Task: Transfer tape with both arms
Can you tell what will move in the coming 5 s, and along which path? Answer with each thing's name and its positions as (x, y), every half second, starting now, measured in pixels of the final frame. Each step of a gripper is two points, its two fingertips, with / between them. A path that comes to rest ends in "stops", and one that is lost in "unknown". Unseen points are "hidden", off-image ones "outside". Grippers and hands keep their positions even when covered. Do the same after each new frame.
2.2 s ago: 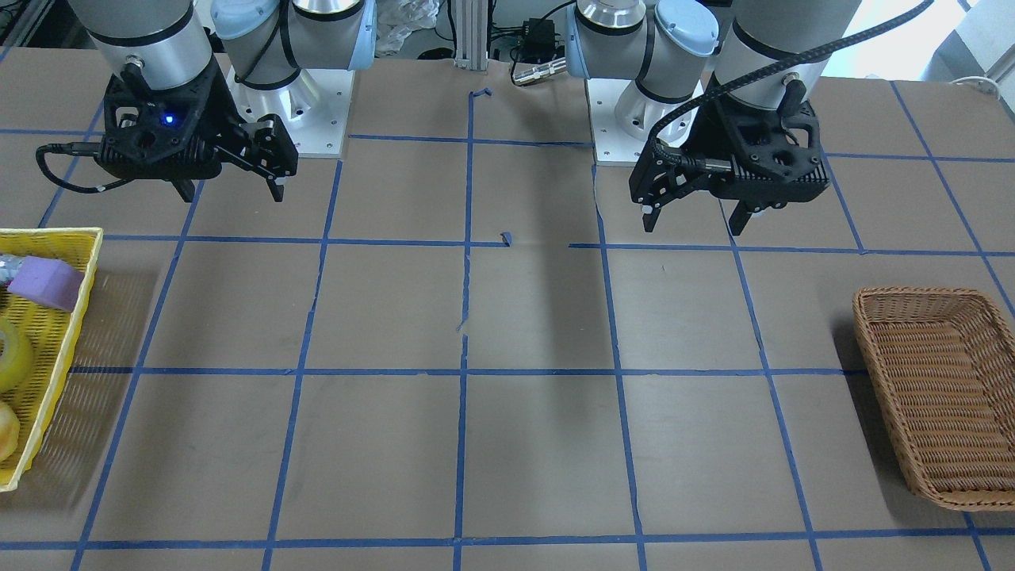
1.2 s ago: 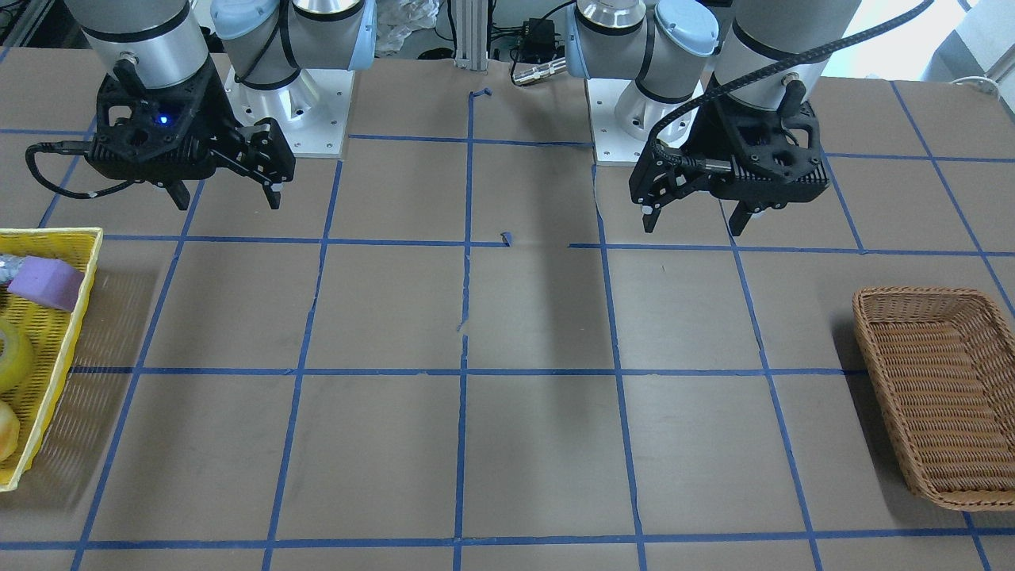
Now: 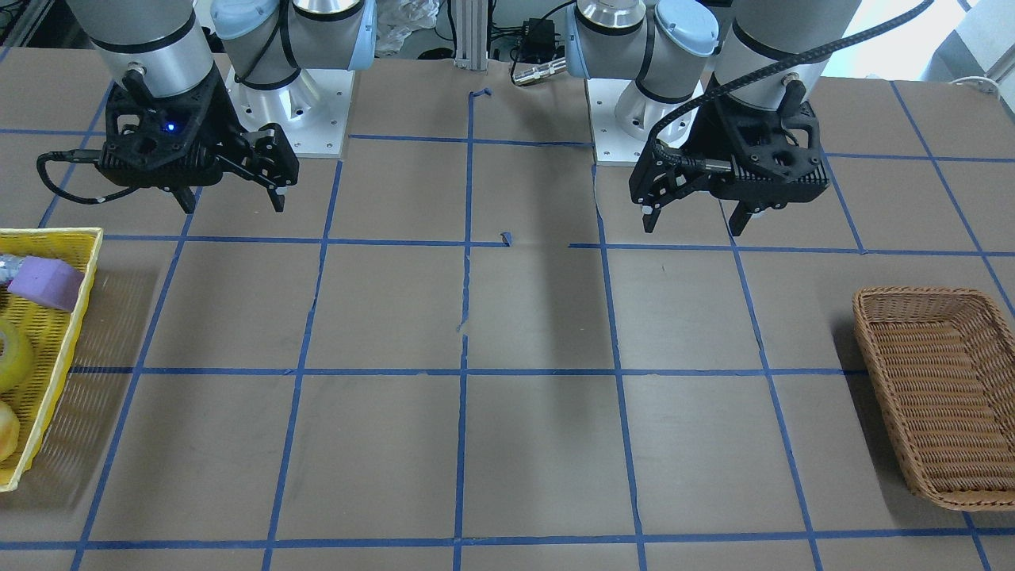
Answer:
yellow tape roll: (2, 355) (2, 355) (2, 355) (2, 355) (2, 355) (2, 355) (1, 352) (0, 349) (24, 350) (114, 358) (205, 367)
robot's right gripper: (278, 206)/(197, 207) (273, 207)/(192, 207) (176, 236)/(97, 226) (36, 311)/outside (3, 359)/outside (19, 371)/outside (41, 364)/outside (27, 366)/outside (2, 360)/outside (18, 348)/(1, 343) (188, 368)/(173, 363)

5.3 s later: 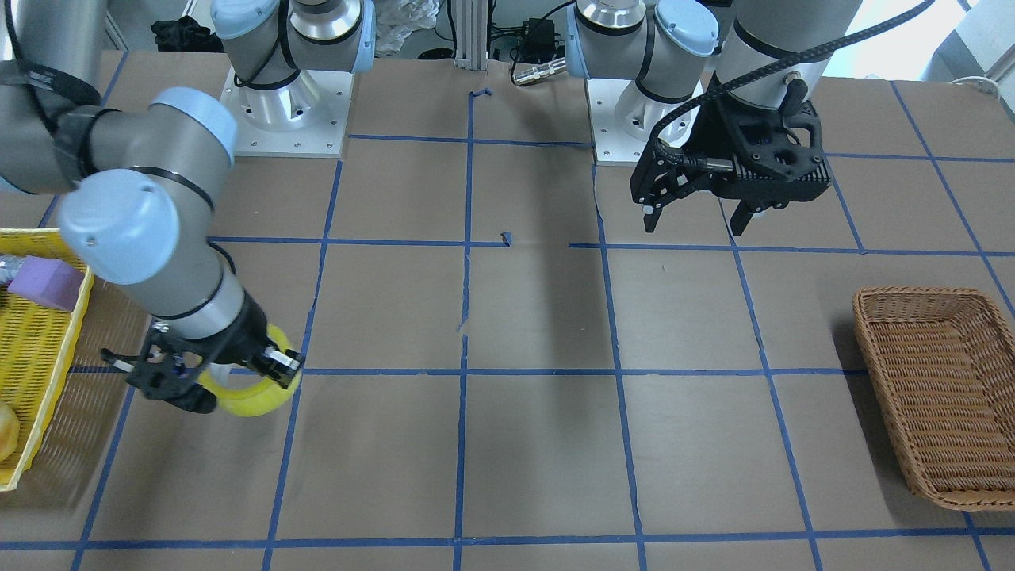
yellow tape roll: (251, 371) (336, 376) (421, 380) (463, 380) (463, 377) (463, 377) (463, 377) (463, 378) (461, 378) (460, 379) (542, 383)
robot's left gripper: (728, 231)/(650, 228) (728, 231)/(650, 228) (729, 231)/(650, 228) (729, 231)/(650, 228) (729, 230)/(651, 228) (724, 243)/(647, 240) (674, 306)/(602, 304) (559, 368)/(495, 362) (524, 385)/(467, 378) (507, 387)/(477, 384) (538, 393)/(523, 392)
robot's right gripper: (279, 378)/(265, 372) (415, 395)/(402, 389) (476, 394)/(464, 387) (494, 391)/(483, 383) (495, 384)/(461, 364) (368, 361)/(306, 336) (216, 279)/(137, 270) (211, 234)/(129, 229) (260, 216)/(178, 218) (285, 211)/(203, 215) (284, 208)/(202, 211)

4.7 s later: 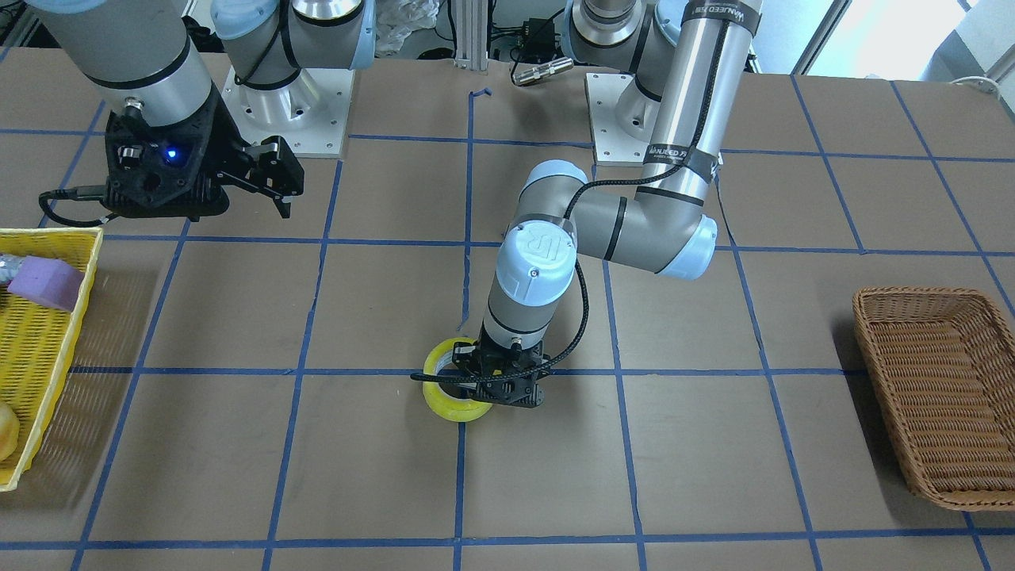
yellow tape roll: (460, 379) (597, 386) (724, 389) (833, 385) (942, 381) (954, 384) (950, 388) stops
robot's left gripper: (501, 387)/(487, 385) (595, 396)/(580, 395) (816, 385)/(800, 384) (1006, 362)/(990, 358) (999, 392)/(985, 387) (988, 406)/(965, 398) outside/(972, 387) (944, 343)/(869, 331) (791, 251)/(714, 244) (769, 221)/(691, 223) (752, 216)/(676, 218)
robot's right gripper: (284, 211)/(203, 214) (283, 207)/(201, 210) (280, 208)/(197, 211) (279, 205)/(194, 208) (278, 198)/(192, 202) (278, 198)/(193, 201) (277, 200)/(192, 203) (278, 199)/(193, 203) (277, 200)/(191, 204) stops

